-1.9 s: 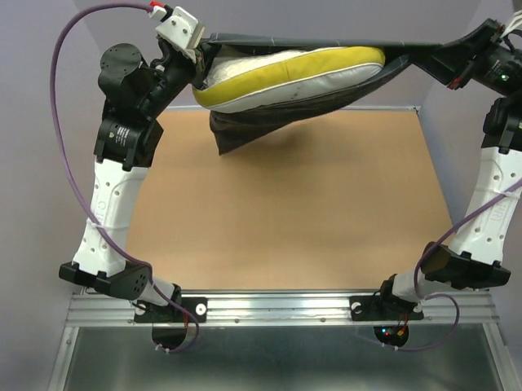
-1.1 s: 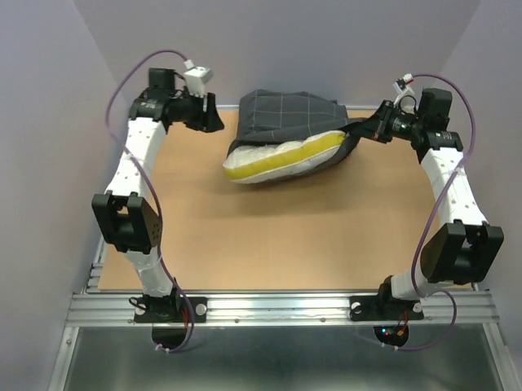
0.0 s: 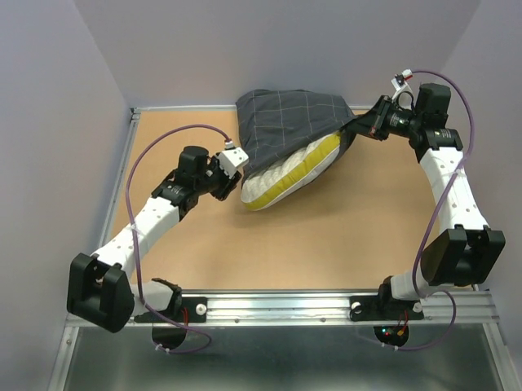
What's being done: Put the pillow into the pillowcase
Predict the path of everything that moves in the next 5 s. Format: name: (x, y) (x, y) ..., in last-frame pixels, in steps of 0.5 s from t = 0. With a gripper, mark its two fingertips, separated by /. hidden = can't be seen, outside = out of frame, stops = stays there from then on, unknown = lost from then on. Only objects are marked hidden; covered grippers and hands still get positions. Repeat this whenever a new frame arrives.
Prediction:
white and yellow pillow: (290, 153) (290, 153) (290, 152) (290, 152) (287, 152) (280, 152) (274, 101) (280, 115) (289, 123) (285, 113) (302, 124)
dark grey checked pillowcase: (292, 130) (292, 130) (292, 130) (292, 130) (291, 130) (286, 128) (277, 97) (275, 136) (288, 146) (290, 134) (297, 145)
robot's left gripper: (228, 175)/(236, 185) (238, 171)/(247, 181) (238, 171)/(241, 174) (246, 175)/(246, 175) (249, 162)/(258, 172) (228, 169)/(234, 174) (223, 60)/(223, 60) (214, 38)/(214, 38) (210, 74)/(210, 74) (215, 54)/(215, 54) (253, 77)/(253, 77)
robot's right gripper: (346, 126)/(346, 126) (345, 126)/(345, 126) (345, 126)/(345, 126) (346, 126)/(346, 126) (345, 126)/(345, 126) (342, 129)/(342, 129) (358, 91)/(358, 91) (380, 56)/(380, 56) (391, 50)/(391, 50) (399, 41)/(399, 41) (390, 45)/(409, 42)

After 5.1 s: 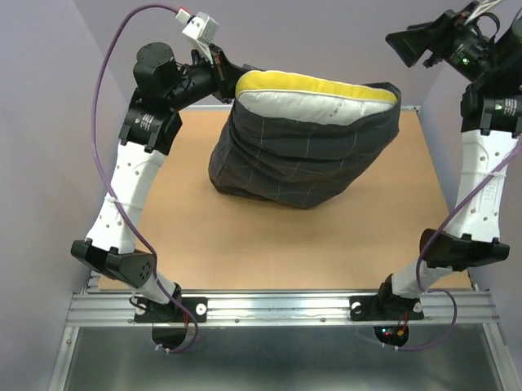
white and yellow pillow: (305, 126) (293, 146) (278, 157) (290, 157) (285, 174) (283, 170) (281, 167) (281, 172) hidden hidden hidden
dark grey checked pillowcase: (299, 147) (296, 151) (291, 144) (301, 135) (293, 157) (288, 161) (285, 164) (285, 160) (279, 123) (275, 93) (283, 129)
robot's left gripper: (255, 73)/(255, 73) (272, 81)/(272, 81) (267, 90)/(267, 90) (225, 122)/(225, 122) (218, 169)/(218, 169) (215, 188)/(215, 188) (214, 187)/(214, 187) (215, 189)/(215, 189) (211, 148)/(211, 148) outside (177, 15)/(177, 15)
robot's right gripper: (385, 35)/(405, 27) (241, 132)/(253, 105) (255, 115)/(262, 109) (277, 144)/(289, 131) (288, 204)/(300, 175) (329, 257)/(339, 231) (321, 245)/(335, 221) (329, 233)/(335, 224) (347, 171)/(347, 171) outside (400, 3)/(400, 3)

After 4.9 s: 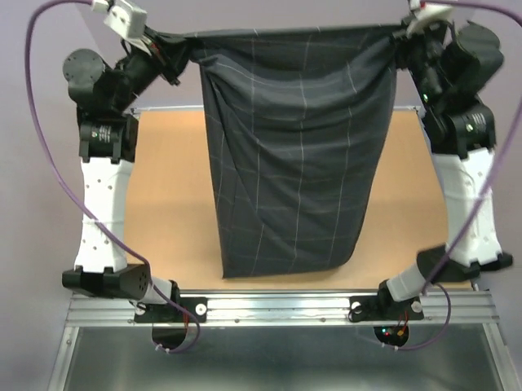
white and yellow pillow: hidden (235, 49) (253, 121) hidden hidden hidden hidden hidden hidden hidden hidden
dark grey checked pillowcase: (294, 147) (239, 59) (270, 136) (299, 170) (301, 176) (288, 180) (281, 181) (278, 180) stops
robot's left gripper: (192, 33)/(192, 33) outside (247, 205)/(247, 205) (247, 147)/(260, 169) (204, 120)/(219, 127) (197, 178)/(197, 178) (172, 133)/(185, 139) (204, 130)/(213, 132) (173, 129)/(183, 130) (158, 131)/(173, 133) (181, 145)/(194, 146)
robot's right gripper: (412, 21)/(412, 21) outside (371, 162)/(371, 162) (414, 157)/(434, 137) (418, 152)/(439, 134) (426, 165)/(445, 148) (357, 122)/(375, 108) (322, 148)/(336, 137) (322, 143)/(329, 138) (339, 126)/(360, 114) (350, 151)/(369, 152)

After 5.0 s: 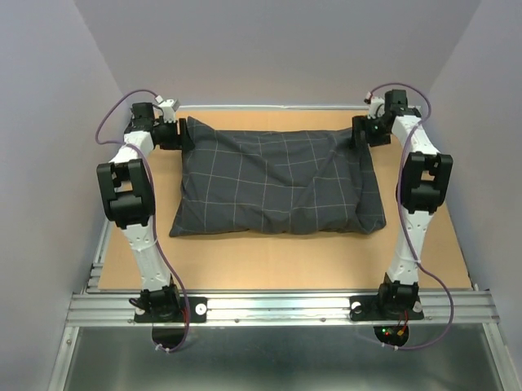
robot's left gripper: (180, 145)/(193, 145) (191, 144)/(191, 144) (182, 146)/(182, 146) (182, 146)/(182, 146) (182, 146)/(182, 146) (182, 146)/(182, 146) (182, 146)/(182, 146) (179, 138)/(179, 138) (159, 154)/(172, 155) (167, 201)/(182, 205) (172, 201)/(172, 201)
robot's right gripper: (349, 147)/(368, 146) (359, 156)/(359, 156) (358, 161)/(370, 167) (351, 162)/(362, 167) (382, 166)/(387, 168) (366, 156)/(377, 162) (357, 179)/(365, 184) (381, 168)/(381, 168) (379, 168)/(393, 174) (369, 213)/(383, 215) (373, 219)/(373, 219)

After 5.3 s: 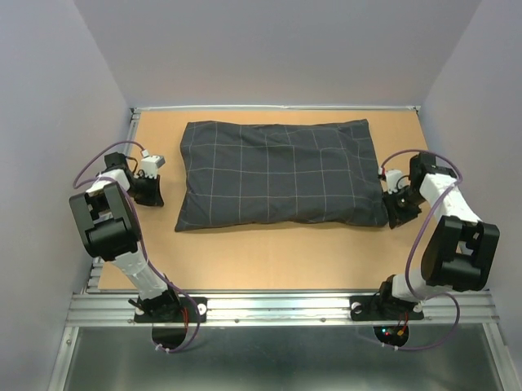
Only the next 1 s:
robot's left gripper: (164, 204)/(164, 204) (151, 195)/(171, 199) (138, 156)/(163, 160)
robot's right gripper: (392, 228)/(396, 227) (383, 202)/(405, 197) (375, 161)/(397, 165)

